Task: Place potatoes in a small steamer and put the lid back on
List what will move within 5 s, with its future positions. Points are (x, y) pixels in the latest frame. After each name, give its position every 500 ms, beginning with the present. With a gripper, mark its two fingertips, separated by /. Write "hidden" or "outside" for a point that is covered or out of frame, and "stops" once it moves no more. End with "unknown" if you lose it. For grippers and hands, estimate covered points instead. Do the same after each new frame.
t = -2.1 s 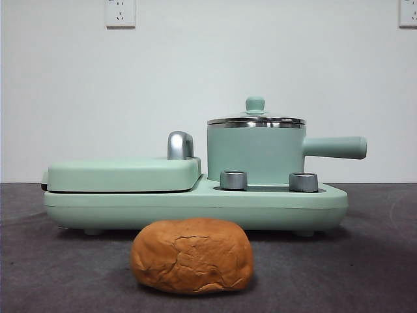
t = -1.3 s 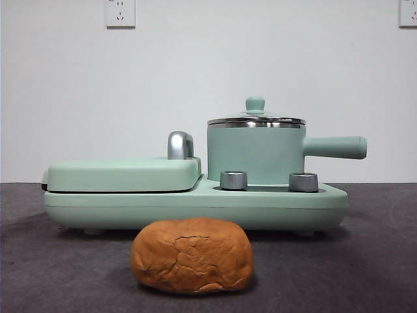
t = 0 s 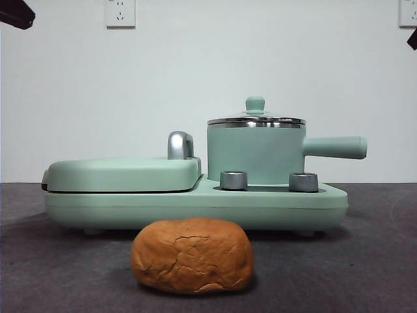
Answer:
glass lid with green knob: (256, 115) (256, 115) (256, 115) (256, 115) (256, 115) (256, 115) (256, 115) (256, 115) (256, 115) (254, 106) (248, 86)
left gripper: (29, 26)/(34, 18) (48, 21)/(56, 15) (105, 42)/(120, 38) (165, 68)/(182, 63) (214, 81)/(231, 77) (238, 95)/(256, 92) (246, 106)/(264, 104) (247, 109)/(266, 107) (252, 110)/(268, 107) (253, 99)/(265, 97) (248, 78)/(259, 76)
right gripper: (408, 42)/(414, 49) (408, 47)/(414, 54) (407, 47)/(414, 53) (407, 46)/(413, 53) (407, 46)/(413, 52) (406, 45)/(413, 52) (405, 46)/(411, 53) (403, 49)/(410, 56) stops

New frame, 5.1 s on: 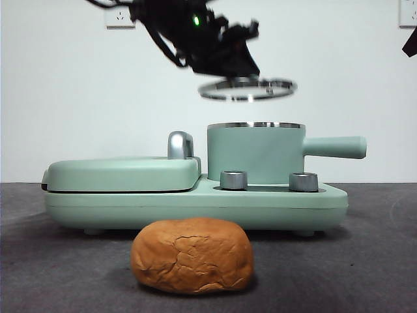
glass lid with green knob: (248, 84) (223, 72) (191, 53) (125, 59) (72, 46) (59, 41) (57, 41) stops
brown potato: (192, 256) (192, 256) (192, 256) (192, 256) (192, 256) (192, 256) (192, 256) (194, 260) (238, 182) (262, 68) (253, 78)
left gripper: (248, 76)/(259, 73) (225, 59)/(237, 57) (192, 35)/(204, 33) (129, 38)/(142, 36) (77, 23)/(90, 21) (62, 16)/(75, 14) stops
right gripper: (403, 50)/(409, 56) (403, 50)/(409, 56) (399, 49)/(408, 55) (362, 58)/(378, 65) (293, 103)/(308, 110) (228, 172)/(253, 168) (184, 234)/(222, 220) (193, 268)/(228, 248) (236, 183)/(278, 170) (255, 62)/(296, 64) (246, 73)/(278, 76)

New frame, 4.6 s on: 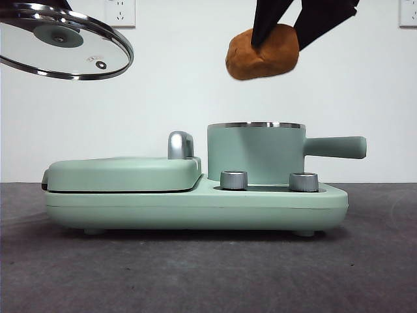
glass lid with green knob: (55, 41) (55, 41) (55, 41) (55, 41) (55, 41) (56, 41) (59, 41) (106, 47) (173, 77) (218, 88) (242, 92)
brown potato: (263, 52) (251, 82) (251, 115) hidden hidden hidden hidden hidden hidden hidden hidden
left gripper: (59, 16)/(72, 14) (59, 16)/(72, 14) (59, 16)/(72, 14) (59, 16)/(72, 14) (59, 16)/(72, 14) (59, 15)/(73, 13) (62, 15)/(75, 13) (109, 24)/(122, 22) (176, 61)/(189, 58) (220, 76)/(232, 73) (242, 83)/(254, 80)
right gripper: (255, 46)/(295, 51) (244, 78)/(276, 80) (246, 113)/(272, 114) (246, 123)/(274, 124) (252, 72)/(282, 78) (286, 16)/(316, 26) (333, 41)/(364, 50) (363, 46)/(392, 56) (373, 55)/(402, 65) (378, 63)/(406, 72) (379, 65)/(407, 74)

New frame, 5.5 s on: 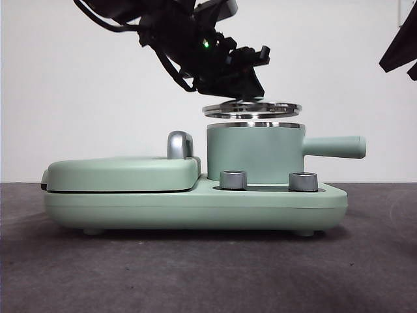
glass lid with green knob: (252, 103) (256, 111) (257, 113) (256, 113) (251, 115) (254, 115) stops
left gripper: (252, 97)/(264, 94) (256, 105)/(268, 102) (258, 107)/(270, 104) (256, 107)/(268, 104) (251, 108)/(262, 106) (253, 109)/(265, 106) (255, 110)/(268, 106) (247, 108)/(266, 104) (222, 91)/(245, 83) (170, 73)/(189, 60) (98, 80)/(118, 63)
right gripper: (382, 69)/(410, 78) (386, 74)/(414, 82) (388, 76)/(416, 84) (388, 77)/(416, 84) (389, 78)/(416, 85) (389, 78)/(416, 85) (389, 78)/(416, 85) (389, 78)/(416, 85) (389, 78)/(416, 85) (389, 78)/(416, 85) (386, 81)/(414, 88)

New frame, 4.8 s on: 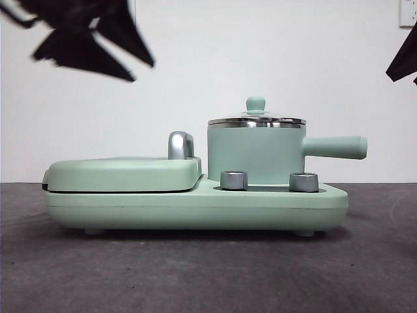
left gripper: (134, 80)/(154, 65) (54, 80)/(75, 60) (24, 72)/(32, 61) (12, 66)/(15, 59) outside outside outside outside outside outside outside
right gripper: (389, 78)/(416, 85) (383, 85)/(410, 93) (385, 87)/(398, 94) (384, 86)/(391, 92) (383, 85)/(390, 91) (382, 84)/(390, 90) (383, 83)/(390, 89) (392, 79)/(399, 85) outside outside outside

